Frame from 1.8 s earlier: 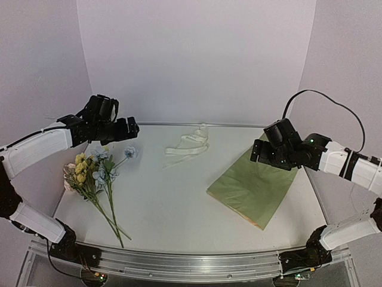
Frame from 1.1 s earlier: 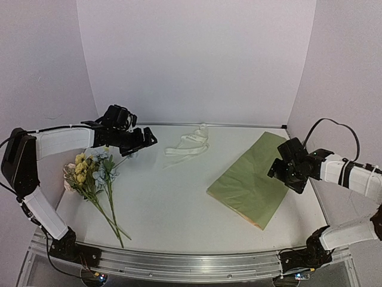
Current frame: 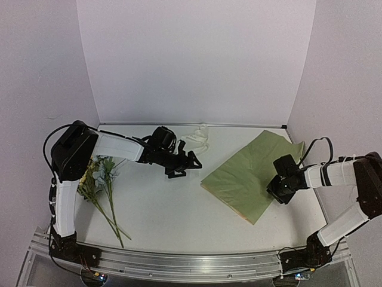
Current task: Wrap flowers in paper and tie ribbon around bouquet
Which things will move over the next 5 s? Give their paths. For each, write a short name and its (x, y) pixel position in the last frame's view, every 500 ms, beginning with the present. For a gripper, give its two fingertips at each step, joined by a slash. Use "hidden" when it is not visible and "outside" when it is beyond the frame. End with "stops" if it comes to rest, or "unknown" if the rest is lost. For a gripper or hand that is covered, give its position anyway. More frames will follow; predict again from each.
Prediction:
green and tan wrapping paper: (252, 175) (250, 174) (247, 173) (205, 164) (196, 157) (217, 175) (220, 178) (221, 180) (223, 182) (223, 184) (221, 187)
cream ribbon: (190, 145) (190, 145) (190, 145) (182, 142) (173, 137) stops
left gripper: (202, 167)/(186, 175) (210, 171)/(200, 176) (208, 180)/(206, 181) (168, 166)/(167, 169) (172, 159)/(171, 162) (199, 175)/(197, 178) (202, 176)/(200, 178) (204, 177)/(202, 180) (206, 184)/(204, 186) (206, 188)/(204, 190) (202, 188)/(200, 190)
right gripper: (267, 191)/(281, 203) (266, 191)/(278, 202) (258, 192)/(276, 204) (250, 184)/(273, 196) (235, 171)/(252, 181) (255, 150)/(281, 169) (231, 148)/(257, 167) (217, 150)/(242, 167) (208, 153)/(232, 169) (203, 158)/(224, 173) (206, 167)/(220, 176)

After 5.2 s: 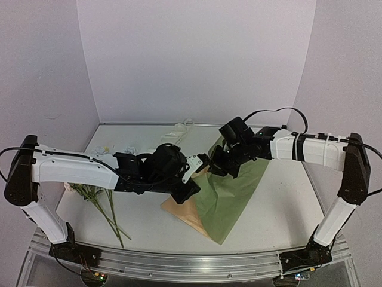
green and tan wrapping paper: (220, 190) (216, 188) (214, 187) (214, 186) (216, 186) (218, 185) (221, 184) (218, 185) (213, 187) (210, 187) (206, 187)
left gripper: (200, 189)/(198, 191) (161, 179)/(158, 182) (160, 194)/(153, 205) (175, 204)/(169, 217) (178, 201)/(173, 212) (167, 190)/(163, 198) (155, 180)/(153, 184) (147, 175)/(146, 177) (142, 173)/(140, 176) (138, 171)/(136, 174) (133, 171)/(131, 174)
right gripper: (208, 170)/(220, 175) (218, 167)/(228, 172) (228, 169)/(235, 174) (237, 170)/(242, 175) (243, 179)/(248, 184) (249, 197)/(254, 201) (255, 215)/(260, 218) (251, 224)/(264, 228) (238, 216)/(260, 222) (216, 190)/(237, 193) (198, 193)/(218, 194)

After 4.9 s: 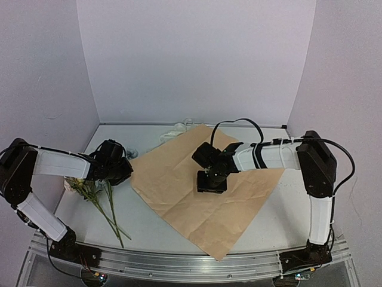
blue flower stem: (109, 181) (109, 181) (109, 181) (109, 181) (109, 181) (107, 181) (104, 171) (102, 142) (158, 123) (190, 127) (206, 138)
yellow flower stem: (90, 181) (90, 181) (90, 181) (90, 181) (90, 181) (91, 180) (91, 169) (89, 139) (146, 118) (179, 123) (195, 135)
pink flower stem: (84, 191) (84, 191) (84, 191) (84, 191) (84, 191) (86, 191) (87, 179) (84, 144) (141, 121) (173, 126) (190, 138)
left gripper: (133, 170)/(131, 174) (131, 172)/(129, 176) (127, 173)/(125, 176) (118, 167)/(97, 186) (113, 183)/(91, 206) (112, 193)/(95, 209) (110, 191)/(99, 199) (102, 167)/(95, 171) (151, 147)/(145, 148) (182, 148)/(176, 149) (199, 157)/(193, 158)
right gripper: (199, 191)/(219, 193) (196, 199)/(216, 200) (192, 203)/(213, 204) (183, 193)/(207, 195) (187, 174)/(216, 178) (190, 169)/(219, 175) (193, 168)/(222, 175) (198, 165)/(226, 173) (230, 161)/(257, 175) (245, 163)/(271, 178) (251, 166)/(276, 181)

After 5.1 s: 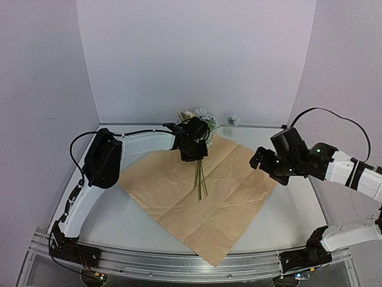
blue flower stem: (208, 139) (213, 150) (214, 152) (214, 152) (214, 152) (213, 152) (209, 152) (213, 153) stops
yellow flower stem: (197, 136) (203, 143) (203, 145) (203, 145) (203, 145) (203, 145) (203, 146) (203, 146) (206, 144) (224, 134) (236, 128)
pink flower stem: (192, 139) (193, 148) (193, 149) (193, 149) (193, 149) (193, 150) (192, 151) (192, 151) (194, 148) (211, 135) (222, 128)
left gripper: (201, 158)/(196, 160) (205, 166)/(190, 170) (193, 159)/(172, 166) (158, 171)/(140, 179) (150, 175)/(132, 183) (146, 177)/(129, 184) (142, 180)/(127, 188) stops
right gripper: (251, 167)/(277, 182) (248, 170)/(274, 184) (231, 174)/(258, 181) (191, 169)/(222, 169) (186, 174)/(218, 172) (187, 181)/(218, 176) (194, 188)/(206, 187) (200, 187)/(208, 186) (202, 182)/(209, 181) (213, 177)/(220, 177) (220, 174)/(227, 174)

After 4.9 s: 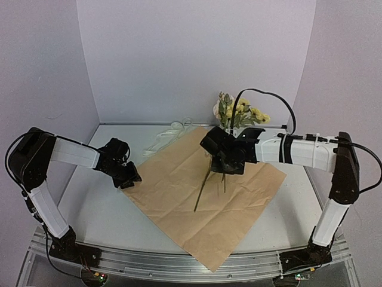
yellow flower stem: (239, 127) (226, 132) (214, 138) (215, 129) (223, 119) (214, 146) stops
pink flower stem: (224, 126) (211, 136) (198, 147) (192, 153) (191, 155) (191, 155) (191, 154) (194, 142) (197, 130) (198, 123) (193, 145)
right gripper: (221, 173)/(228, 173) (214, 177)/(221, 177) (207, 182)/(214, 181) (211, 177)/(217, 176) (219, 172)/(226, 172) (211, 194)/(223, 192) (194, 176)/(210, 174) (197, 167)/(210, 165) (201, 158)/(210, 157) (204, 153)/(211, 152) (202, 169)/(218, 166)

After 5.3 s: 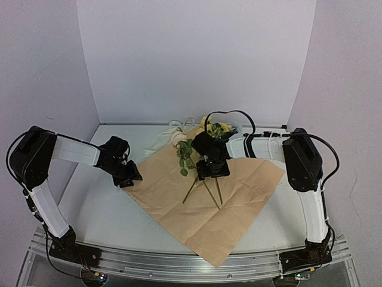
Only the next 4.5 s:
blue flower stem: (209, 154) (209, 154) (209, 155) (209, 155) (209, 155) (209, 155) (210, 155) (210, 155) (207, 151) (197, 139)
yellow flower stem: (215, 147) (215, 147) (214, 143) (212, 133) (238, 128) (266, 126) (268, 140) (269, 150) (269, 153) (269, 159)
pink flower stem: (190, 160) (190, 160) (191, 155) (193, 142) (216, 136) (242, 133) (245, 145) (248, 154) (247, 158) (246, 163)
left gripper: (142, 179)/(126, 187) (142, 179)/(126, 187) (141, 180)/(124, 187) (137, 181)/(120, 189) (156, 164)/(137, 170) (180, 147)/(158, 151) (197, 159)/(178, 160) (208, 167)/(194, 168) (204, 165)/(198, 166) (199, 157)/(194, 159)
right gripper: (201, 179)/(223, 176) (199, 181)/(221, 179) (201, 182)/(213, 181) (200, 173)/(207, 173) (219, 171)/(225, 171) (240, 173)/(246, 173) (241, 183)/(246, 184) (241, 192)/(247, 193) (240, 193)/(246, 195) (239, 196)/(245, 198)

